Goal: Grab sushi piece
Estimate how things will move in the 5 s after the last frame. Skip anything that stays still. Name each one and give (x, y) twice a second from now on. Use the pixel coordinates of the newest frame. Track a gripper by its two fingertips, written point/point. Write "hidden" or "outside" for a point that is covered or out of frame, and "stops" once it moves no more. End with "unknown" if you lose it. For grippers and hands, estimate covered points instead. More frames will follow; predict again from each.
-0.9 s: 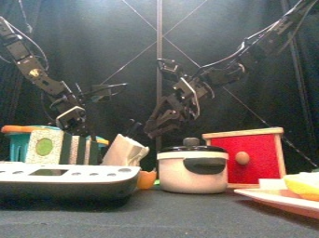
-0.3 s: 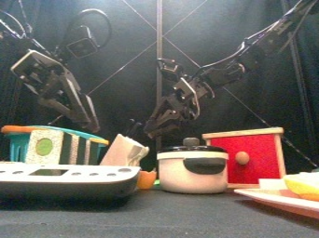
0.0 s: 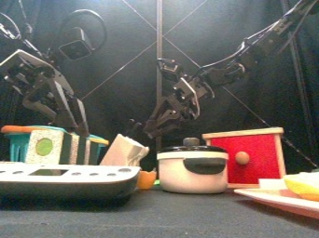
toy sushi roll piece: (91, 156) (91, 156) (91, 156) (93, 156) (93, 156) (94, 156) (94, 156) (95, 156) (97, 156) (99, 157) (101, 157)
left gripper: (80, 137)/(87, 137) (74, 141)/(83, 140) (69, 144)/(80, 142) (72, 146)/(83, 144) (74, 146)/(87, 144) (77, 146)/(92, 143) (80, 145)/(97, 143) (83, 146)/(100, 143) (87, 147)/(102, 143) (90, 148)/(104, 143) (91, 146)/(109, 141)

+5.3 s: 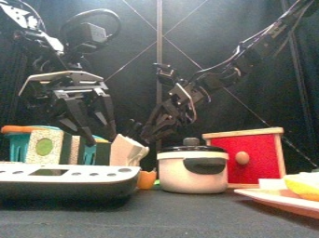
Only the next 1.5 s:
left gripper: (92, 146)/(113, 140) (93, 142)/(116, 133) (84, 144)/(117, 138) (73, 147)/(118, 146)

